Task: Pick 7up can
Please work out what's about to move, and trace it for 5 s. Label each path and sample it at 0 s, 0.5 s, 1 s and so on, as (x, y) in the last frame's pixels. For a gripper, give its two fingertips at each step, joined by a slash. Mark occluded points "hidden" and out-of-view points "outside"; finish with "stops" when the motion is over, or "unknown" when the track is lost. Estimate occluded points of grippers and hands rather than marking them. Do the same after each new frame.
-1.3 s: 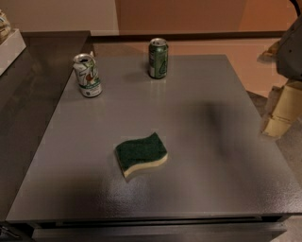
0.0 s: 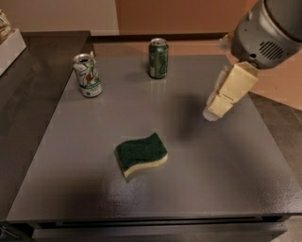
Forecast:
white and green 7up can: (88, 76) (88, 76) (88, 76) (88, 76) (88, 76) (88, 76) (88, 76) (88, 76) (88, 76) (91, 74) (93, 71)
robot gripper: (209, 116)/(222, 44) (167, 103)/(186, 37) (133, 98)/(157, 35) (105, 98)/(133, 39) (85, 100)/(114, 44) (77, 93)/(103, 44) (72, 86)/(96, 42) (69, 83)/(92, 43) (70, 79)/(88, 51) (78, 75)/(89, 58) (83, 71)/(91, 59)

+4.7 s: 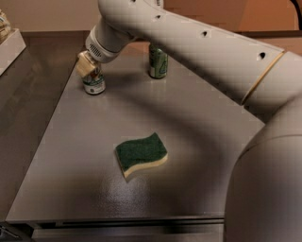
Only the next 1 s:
white and green 7up can: (92, 73) (94, 68) (99, 59)
robot gripper: (81, 74)/(89, 61) (84, 68)/(92, 56) (88, 60)/(96, 47)

